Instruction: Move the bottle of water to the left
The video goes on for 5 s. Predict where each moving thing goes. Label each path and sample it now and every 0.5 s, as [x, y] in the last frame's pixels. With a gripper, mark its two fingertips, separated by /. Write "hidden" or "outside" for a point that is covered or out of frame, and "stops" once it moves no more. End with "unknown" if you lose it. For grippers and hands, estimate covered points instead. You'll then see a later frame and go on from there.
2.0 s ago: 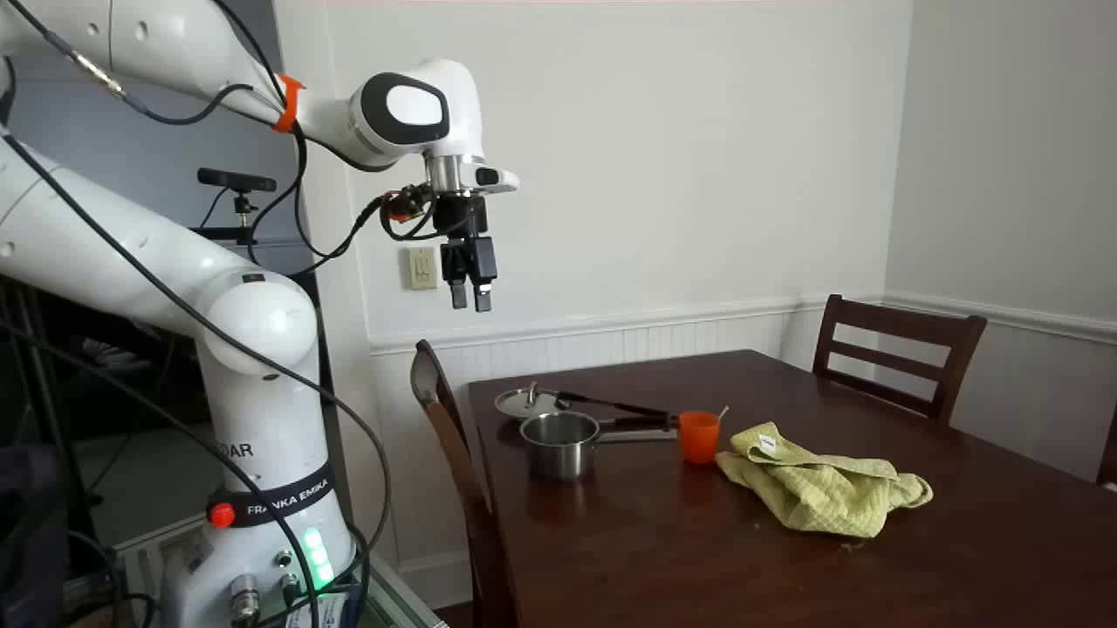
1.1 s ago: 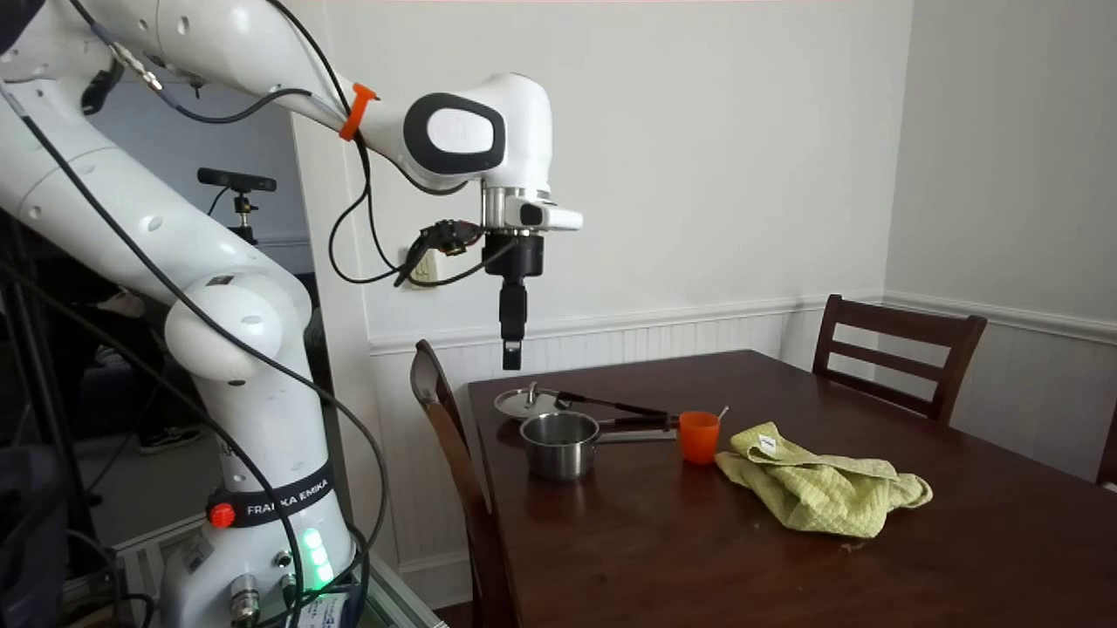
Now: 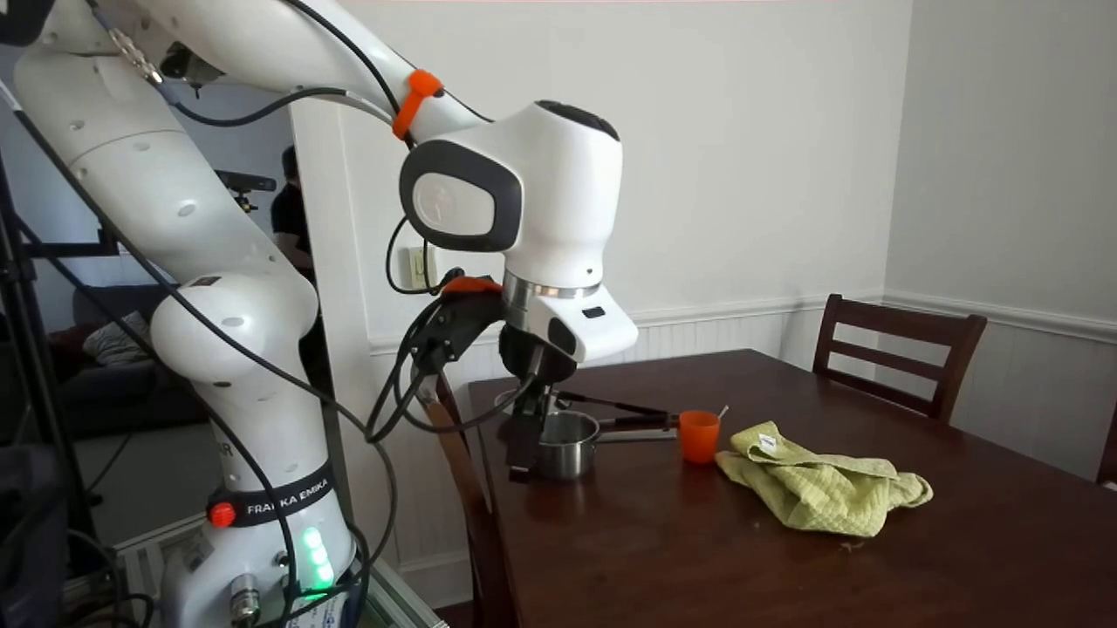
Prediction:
gripper: [520, 480]/[532, 428] [519, 481]/[532, 428] [588, 497]/[600, 441] [721, 605]/[741, 527] outside/[833, 623] outside/[869, 626] outside outside outside outside [791, 577]/[807, 554]

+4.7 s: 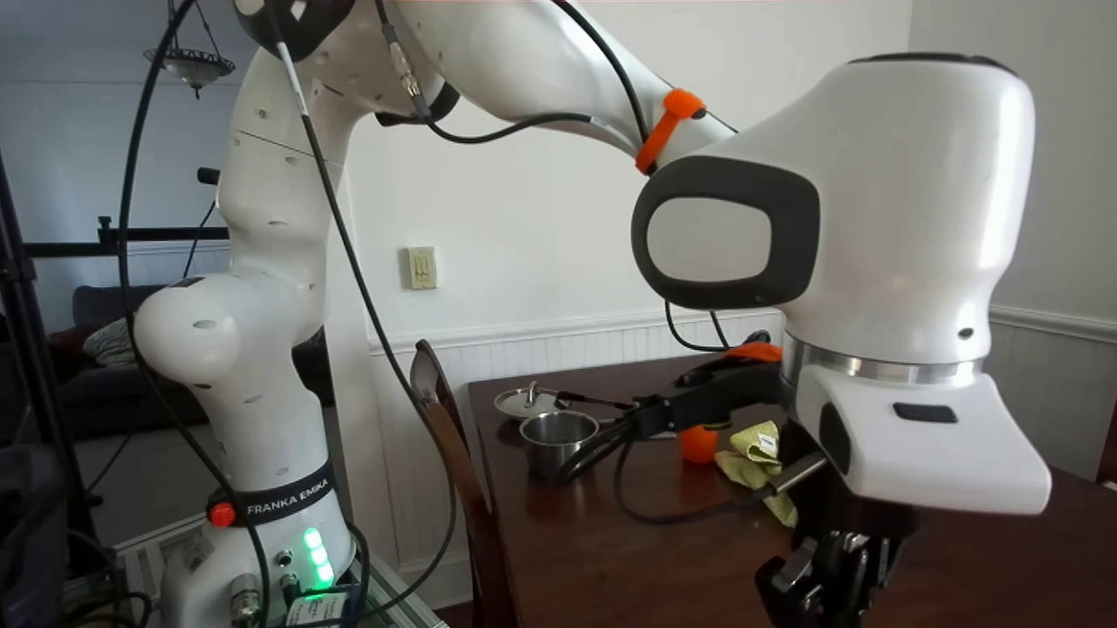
clear plastic water bottle: hidden hidden [692, 454] [701, 446] [719, 387] [705, 311] [678, 290] [654, 285] [627, 296] [582, 310] [573, 330]
gripper: outside [755, 483]/[764, 465] [684, 384]/[687, 372] [681, 388]/[684, 376] [731, 320]/[725, 313] [696, 250]/[686, 249] [658, 233]/[647, 233] [664, 237]/[653, 237] [630, 261]/[619, 261] [584, 276]/[573, 276] [572, 301]/[562, 302]

